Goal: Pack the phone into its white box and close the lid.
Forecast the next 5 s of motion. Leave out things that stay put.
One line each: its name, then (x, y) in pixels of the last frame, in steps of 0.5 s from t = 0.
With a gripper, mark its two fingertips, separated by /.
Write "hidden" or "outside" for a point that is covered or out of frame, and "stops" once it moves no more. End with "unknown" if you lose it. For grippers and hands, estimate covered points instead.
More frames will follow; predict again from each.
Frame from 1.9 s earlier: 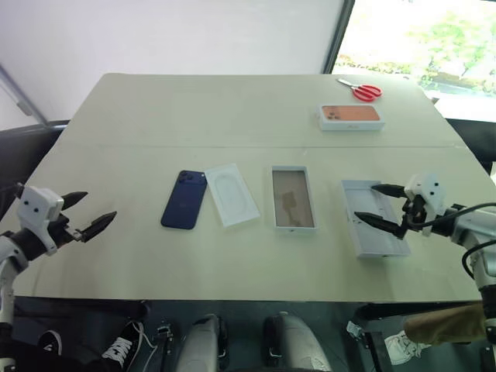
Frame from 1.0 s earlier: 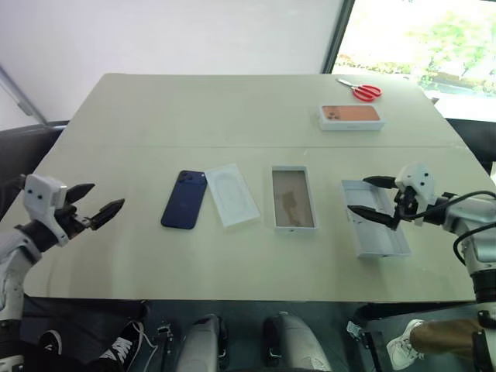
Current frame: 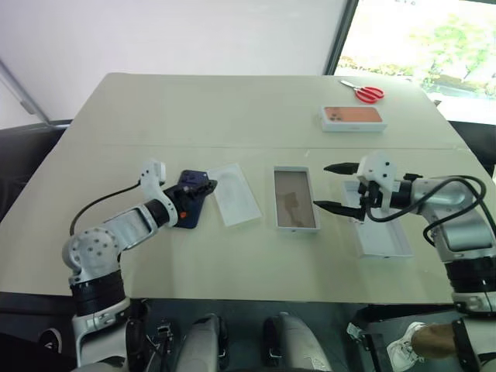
white moulded insert tray: (232, 195) (232, 195) (234, 194) (233, 194) (229, 194) (223, 173) (228, 149) (246, 168) (267, 185) (273, 193) (274, 197)
white box base with brown interior: (294, 199) (294, 199) (294, 199) (294, 199) (294, 199) (296, 200) (284, 197) (277, 199) stops
left gripper: (208, 184)/(217, 182) (222, 191)/(232, 185) (220, 198)/(228, 193) (217, 198)/(221, 195) (211, 196)/(215, 194) (206, 177)/(209, 175) (210, 153)/(213, 151) (227, 169)/(230, 167) (249, 184)/(252, 182) (254, 182)/(259, 179) (245, 162)/(251, 158)
right gripper: (323, 168)/(312, 202) (311, 169)/(300, 203) (311, 168)/(301, 202) (310, 168)/(299, 202) (308, 179)/(298, 212) (296, 211)/(292, 226) (279, 223)/(277, 228) (287, 208)/(284, 224) (312, 197)/(307, 213) (314, 192)/(307, 209) (291, 180)/(286, 190)

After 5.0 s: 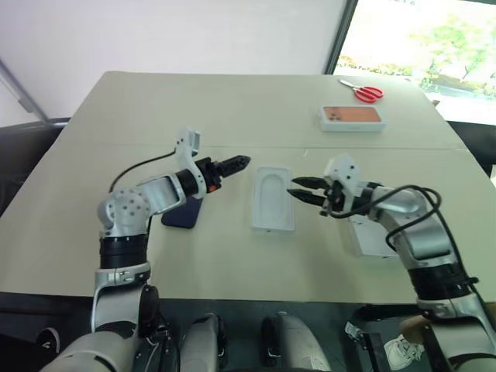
dark blue phone: (184, 199) (184, 199) (184, 199) (184, 199) (185, 199) (187, 200) (189, 200) (189, 201) (188, 201) (188, 194) (188, 186)
left gripper: (245, 162)/(251, 158) (196, 164)/(216, 165) (191, 168)/(209, 170) (175, 173)/(184, 173) (170, 178)/(175, 177) (180, 187)/(187, 184) (190, 196)/(198, 192) (190, 200)/(196, 196) (187, 203)/(191, 200) (187, 196)/(191, 193) (187, 190)/(191, 186)
right gripper: (291, 180)/(286, 190) (274, 181)/(273, 183) (265, 192)/(263, 195) (235, 186)/(234, 188) (212, 183)/(210, 185) (210, 191)/(209, 194) (209, 199)/(207, 202) (207, 201)/(206, 204) (208, 199)/(207, 202) (226, 204)/(225, 212) (244, 209)/(244, 222)

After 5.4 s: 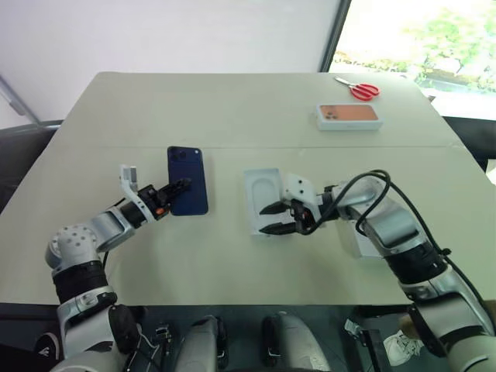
dark blue phone: (188, 181) (189, 182) (190, 182) (179, 175) (191, 174) (217, 176) (234, 178) (236, 182) (239, 185) stops
white moulded insert tray: (265, 199) (265, 198) (263, 198) (243, 187) (241, 184) stops
white box base with brown interior: (265, 202) (265, 201) (263, 200) (243, 189) (241, 187) stops
left gripper: (188, 184)/(191, 181) (189, 185)/(193, 182) (190, 185)/(194, 182) (179, 178)/(183, 175) (191, 178)/(195, 175) (217, 179)/(221, 176) (233, 178)/(237, 175) (226, 170)/(232, 169) (220, 163)/(226, 163) (216, 168)/(219, 174) (222, 177)/(222, 189)
right gripper: (259, 213)/(259, 230) (262, 220)/(262, 235) (263, 222)/(263, 232) (239, 209)/(236, 219) (248, 180)/(242, 194) (273, 167)/(265, 181) (284, 173)/(277, 186) (279, 174)/(272, 187) (274, 174)/(267, 188) (267, 181)/(262, 188) (260, 187)/(259, 189)

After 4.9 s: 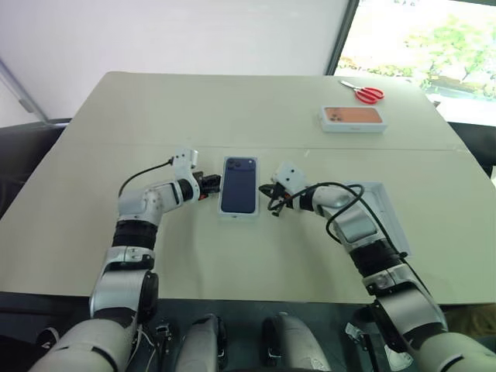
dark blue phone: (239, 185) (274, 194) (309, 202) (324, 205) (322, 204) (316, 203) stops
white moulded insert tray: (239, 184) (274, 194) (310, 202) (325, 205) (323, 204) (316, 203) stops
white box base with brown interior: (239, 187) (274, 195) (310, 204) (325, 206) (324, 206) (317, 205) stops
white box lid with blue phone picture: (374, 219) (383, 223) (391, 227) (393, 227) (390, 225) (386, 222) (387, 222) (386, 221) (383, 220) stops
left gripper: (220, 177)/(220, 188) (254, 189)/(255, 194) (287, 199)/(288, 200) (301, 201)/(303, 202) (300, 201)/(301, 203) (281, 189)/(282, 191) (241, 174)/(251, 185) (219, 172)/(232, 198) (228, 181)/(238, 218) (230, 178)/(242, 215) (228, 176)/(243, 211)
right gripper: (260, 187)/(258, 189) (295, 196)/(295, 199) (331, 206)/(331, 210) (345, 210)/(345, 214) (343, 209)/(343, 213) (337, 198)/(336, 201) (351, 187)/(338, 198) (366, 192)/(341, 206) (372, 210)/(343, 221) (365, 217)/(342, 224) (349, 215)/(343, 217)

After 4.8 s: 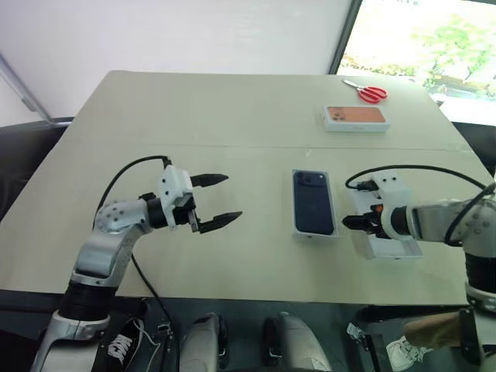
white box lid with blue phone picture: (384, 220) (375, 209) (366, 194) (314, 156) (269, 174) (276, 189) (292, 196) (304, 201) (307, 201) (314, 202) (318, 202)
left gripper: (229, 177)/(243, 212) (228, 175)/(243, 209) (227, 173)/(243, 206) (224, 167)/(243, 196) (232, 164)/(246, 182) (253, 172)/(257, 176) (284, 176)/(287, 180) (302, 176)/(304, 178) (291, 191)/(293, 193) (288, 205)/(289, 207) (292, 200)/(294, 202)
right gripper: (353, 219)/(342, 222) (347, 206)/(341, 208) (342, 191)/(338, 193) (304, 152)/(299, 153) (267, 165)/(263, 164) (279, 174)/(271, 178) (307, 165)/(293, 181) (332, 153)/(314, 174) (335, 176)/(326, 186) (337, 195)/(336, 198) (341, 197)/(340, 200)

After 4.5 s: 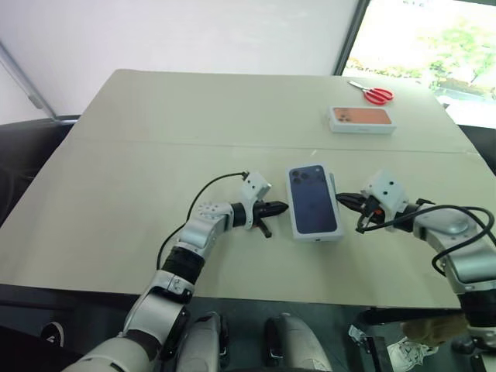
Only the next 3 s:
white box lid with blue phone picture: (314, 202) (318, 202) (323, 202) (325, 202) (325, 203) (320, 205) (318, 205)
left gripper: (288, 205)/(289, 207) (292, 200)/(294, 202) (297, 196)/(298, 198) (298, 195)/(300, 197) (298, 173)/(300, 175) (309, 189)/(311, 191) (290, 196)/(294, 200)
right gripper: (337, 195)/(336, 198) (341, 197)/(340, 200) (346, 199)/(345, 201) (346, 205)/(345, 208) (345, 165)/(344, 167) (326, 194)/(325, 196) (325, 194)/(323, 196)

